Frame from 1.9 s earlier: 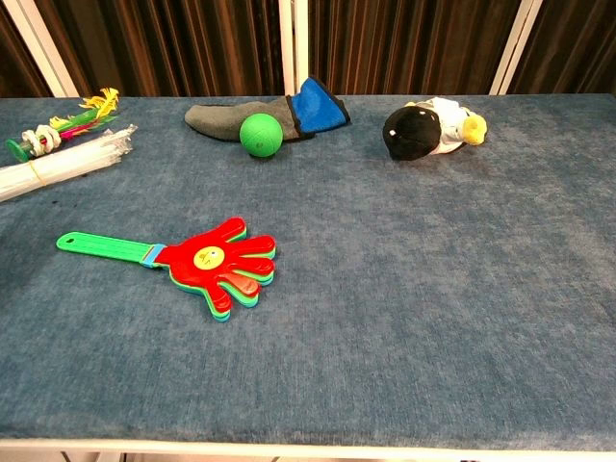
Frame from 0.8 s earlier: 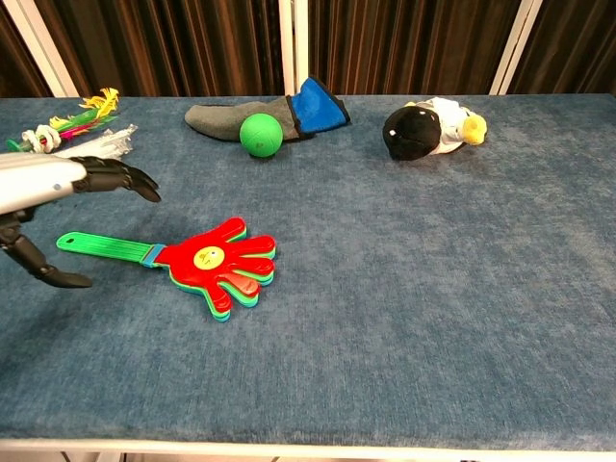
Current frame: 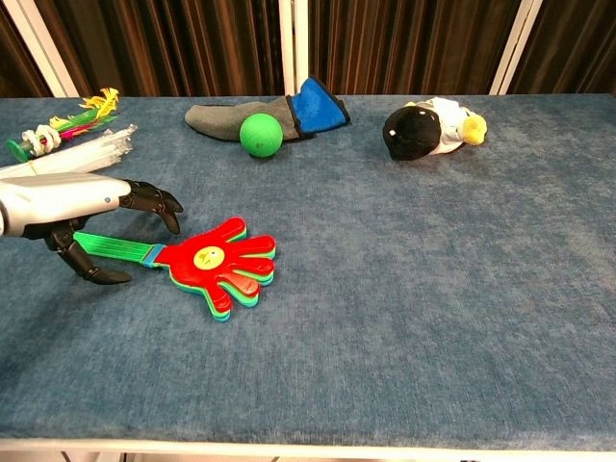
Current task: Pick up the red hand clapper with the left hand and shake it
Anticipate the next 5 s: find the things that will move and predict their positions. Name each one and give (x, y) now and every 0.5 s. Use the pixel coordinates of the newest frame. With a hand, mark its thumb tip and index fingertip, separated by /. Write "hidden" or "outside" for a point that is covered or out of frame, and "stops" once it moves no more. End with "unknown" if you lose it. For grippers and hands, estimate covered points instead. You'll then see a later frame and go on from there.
red hand clapper with green handle: (195, 261) (195, 261) (198, 251) (208, 214) (202, 187) (199, 183) (198, 180) (185, 152) (148, 90) (112, 17) (154, 79)
left robot hand: (131, 279)/(178, 233) (145, 272)/(176, 240) (154, 260)/(174, 234) (162, 223)/(176, 197) (155, 194)/(165, 169) (154, 190)/(163, 166) (155, 190)/(173, 157) (148, 181)/(171, 127) (145, 156)/(148, 104) (144, 120)/(117, 94) (137, 131)/(117, 102)

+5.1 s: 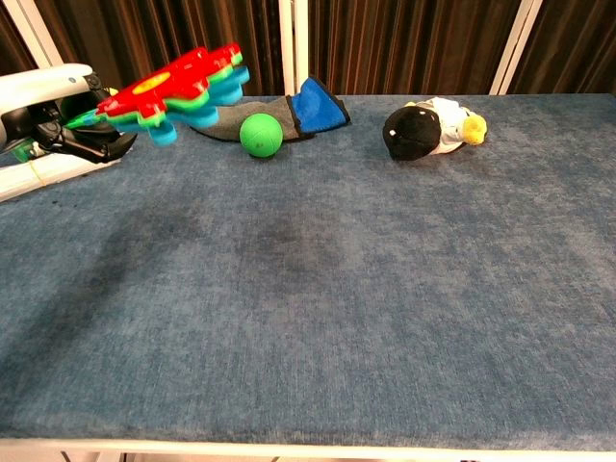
red hand clapper with green handle: (164, 95) (173, 169) (38, 28) (50, 5) (166, 108) (144, 118) (46, 5) (164, 50) (182, 200) (56, 8) (52, 5)
left robot hand: (136, 135)/(117, 104) (115, 164)/(129, 135) (90, 34)/(97, 47) (109, 40)/(102, 39) (115, 128)/(126, 87) (126, 108)/(141, 93) (128, 13)/(128, 38) (153, 114)/(142, 91) (121, 170)/(150, 144) (109, 46)/(117, 48) (111, 41)/(115, 40)

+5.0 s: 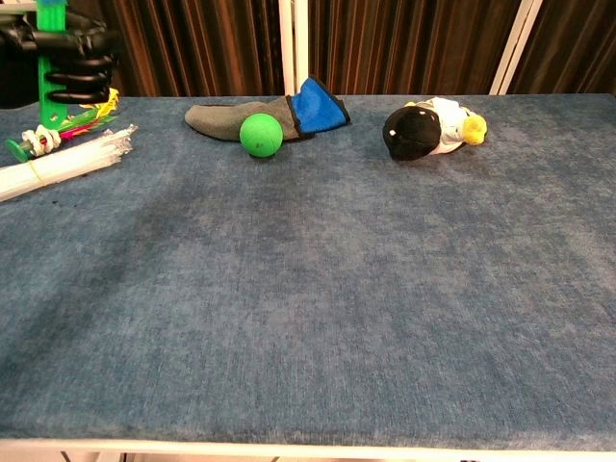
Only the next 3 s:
red hand clapper with green handle: (52, 5) (176, 234) (186, 135) (115, 59) (216, 210) (267, 222) (280, 206)
left robot hand: (111, 41)/(115, 40) (114, 196)/(147, 173) (145, 167)/(153, 131) (132, 117)/(140, 107) (150, 202)/(172, 169) (200, 218)/(208, 189) (218, 204)/(220, 184)

